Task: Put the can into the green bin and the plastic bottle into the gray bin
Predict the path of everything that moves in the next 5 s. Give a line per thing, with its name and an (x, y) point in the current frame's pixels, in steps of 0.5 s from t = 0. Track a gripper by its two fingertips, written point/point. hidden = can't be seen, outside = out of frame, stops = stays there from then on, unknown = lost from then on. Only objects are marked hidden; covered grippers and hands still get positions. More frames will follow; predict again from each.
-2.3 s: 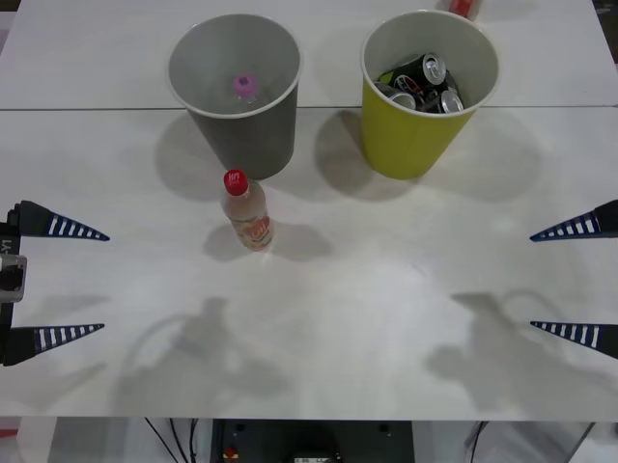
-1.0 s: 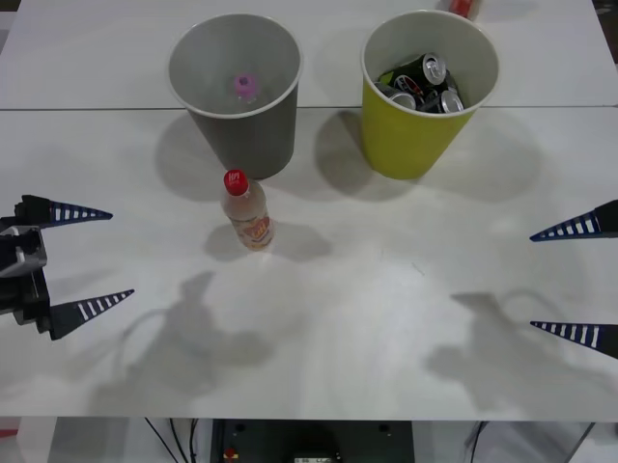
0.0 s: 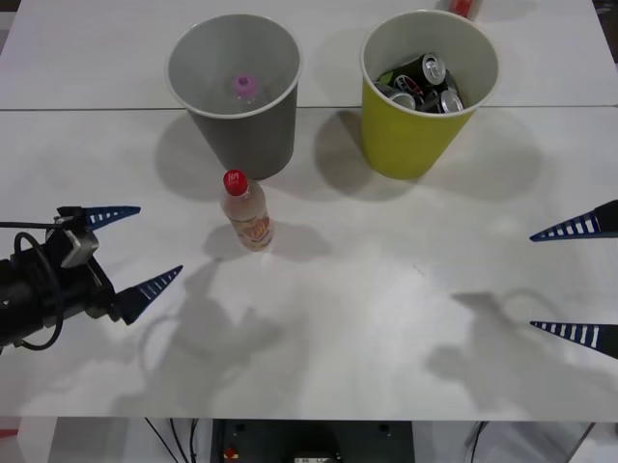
clear plastic bottle with red cap: (248, 212) (248, 212) (248, 212) (248, 212) (248, 212) (248, 212) (248, 212) (246, 211) (243, 208) (245, 204) (231, 196)
robot's left gripper: (177, 268)/(138, 215) (203, 267)/(155, 221) (235, 257)/(178, 221) (251, 255)/(194, 227) (270, 250)/(214, 227) (273, 238)/(218, 217) (275, 223)/(221, 203) (276, 211)/(223, 191) (263, 202)/(243, 194) (259, 200)/(246, 195) (245, 194)/(232, 188)

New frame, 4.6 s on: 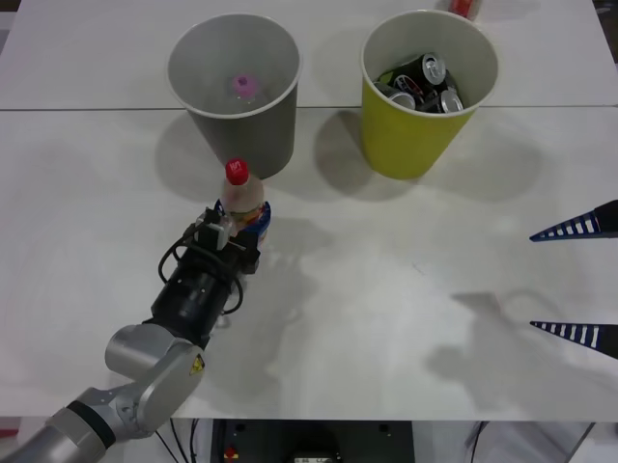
clear plastic bottle with red cap: (245, 204) (227, 195) (196, 198) (177, 197) (165, 138) (154, 74) (148, 20) (180, 25) (194, 20) (199, 26) (213, 58)
robot's left gripper: (258, 199)/(245, 195) (239, 195)/(226, 189) (206, 211)/(194, 200) (192, 214)/(182, 202) (188, 180)/(176, 170) (174, 96)/(163, 88) (167, 6)/outside (206, 15)/(195, 8) (208, 27)/(196, 21) outside (240, 17)/outside

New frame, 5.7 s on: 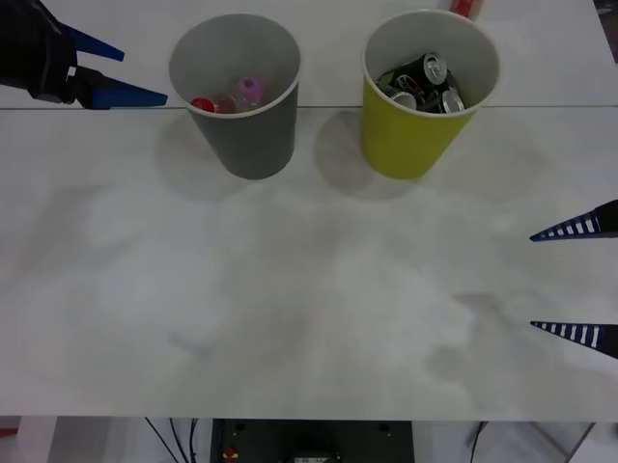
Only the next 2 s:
robot's left gripper: (157, 93)/(118, 54) (121, 176)/(87, 117) (116, 249)/(95, 176) (114, 302)/(104, 223) (112, 334)/(108, 252)

